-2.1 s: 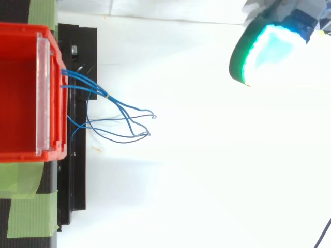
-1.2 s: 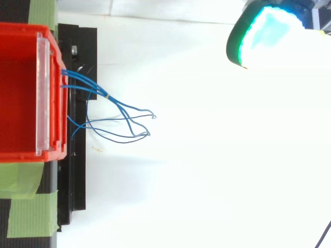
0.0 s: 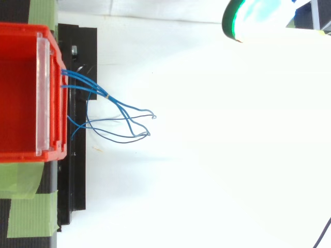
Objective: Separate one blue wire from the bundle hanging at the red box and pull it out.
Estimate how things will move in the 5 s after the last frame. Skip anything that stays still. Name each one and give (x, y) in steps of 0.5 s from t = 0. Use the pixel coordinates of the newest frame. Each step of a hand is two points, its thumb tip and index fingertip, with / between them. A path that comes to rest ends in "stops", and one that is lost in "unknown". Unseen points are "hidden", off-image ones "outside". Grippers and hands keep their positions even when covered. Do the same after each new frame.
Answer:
robot hand: (330, 70)/(249, 28) (330, 69)/(249, 27) (330, 52)/(247, 15) (330, 25)/(243, 1) (314, 18)/(237, 0) (243, 56)/(190, 33) (204, 73)/(158, 47) (164, 89)/(125, 61) (143, 111)/(109, 82) (140, 125)/(110, 95) (135, 125)/(108, 93)

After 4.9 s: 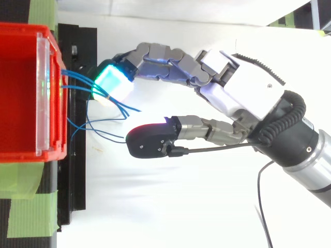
blue wire with yellow mark: (110, 107) (111, 108) (111, 110) (112, 111) (115, 113) (117, 114) (114, 112) (112, 109) (112, 108) stops
robot hand: (136, 126)/(108, 94) (129, 126)/(105, 93) (123, 128)/(99, 100) (123, 125)/(101, 103) (121, 121)/(104, 104) (120, 117)/(105, 105) (118, 113)/(105, 105) (117, 109)/(105, 102) (116, 102)/(104, 98) (115, 98)/(103, 95) (115, 96)/(103, 93)

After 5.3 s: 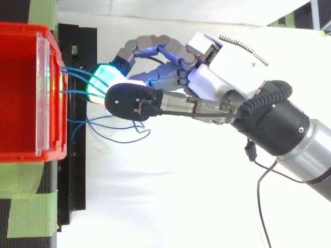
blue wire with yellow mark: (112, 105) (113, 111) (113, 112) (114, 112) (118, 114) (128, 117) (140, 112) (151, 106) (159, 101) (163, 97) (163, 94)
blue wire: (109, 102) (110, 110) (110, 111) (110, 111) (112, 112) (116, 118) (131, 119) (143, 117) (151, 111) (156, 107) (155, 105)
blue wire: (106, 112) (105, 124) (107, 121) (109, 122) (112, 125) (129, 129) (144, 128) (154, 125) (162, 120) (166, 116) (164, 114)
robot hand: (115, 95)/(102, 92) (117, 98)/(98, 101) (116, 117)/(98, 103) (115, 113)/(102, 105) (113, 109)/(103, 106) (110, 107)/(100, 105) (116, 107)/(106, 106) (129, 104)/(118, 105) (147, 98)/(136, 98) (158, 95)/(146, 95) (158, 96)/(147, 95)

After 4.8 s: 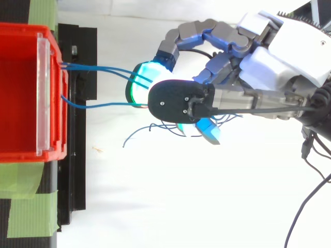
blue wire with yellow mark: (163, 94) (161, 95) (157, 95) (155, 95) (154, 94) (153, 93) stops
blue wire: (156, 105) (154, 106) (154, 111) (149, 110) (149, 108) (149, 107) (154, 112) (153, 110) (152, 108) (150, 109) (145, 107)
blue wire: (165, 114) (161, 115) (159, 117) (157, 114) (156, 113) (156, 112) (158, 112) (158, 111) (157, 110) (156, 110) (153, 111)
robot hand: (158, 96)/(146, 95) (158, 98)/(147, 95) (159, 107)/(149, 96) (162, 114)/(150, 95) (160, 110)/(149, 94) (159, 107)/(148, 93) (160, 112)/(148, 91) (162, 100)/(148, 90) (161, 85)/(148, 90) stops

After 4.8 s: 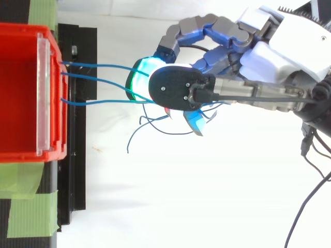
blue wire with yellow mark: (153, 92) (149, 93) (146, 94) (144, 93) (148, 92) (147, 114) (152, 122) (160, 129) (157, 135) (153, 138) (152, 139)
blue wire: (148, 108) (141, 106) (133, 105) (123, 104) (110, 102) (108, 106) (110, 114) (110, 129) stops
blue wire: (155, 110) (150, 114) (144, 117) (132, 123) (108, 131) (104, 132) (100, 142) (84, 185) (93, 171) (89, 176) (88, 178)
robot hand: (159, 85)/(148, 90) (159, 85)/(147, 89) (159, 85)/(145, 88) (159, 85)/(145, 87) (161, 93)/(148, 94) (169, 121)/(158, 121) (187, 136)/(175, 138) (215, 138)/(202, 143) (209, 152)/(195, 153) (204, 162)/(186, 164) (204, 163)/(185, 166)

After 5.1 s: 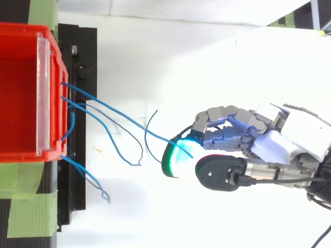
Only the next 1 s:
blue wire: (88, 178) (93, 172) (86, 180)

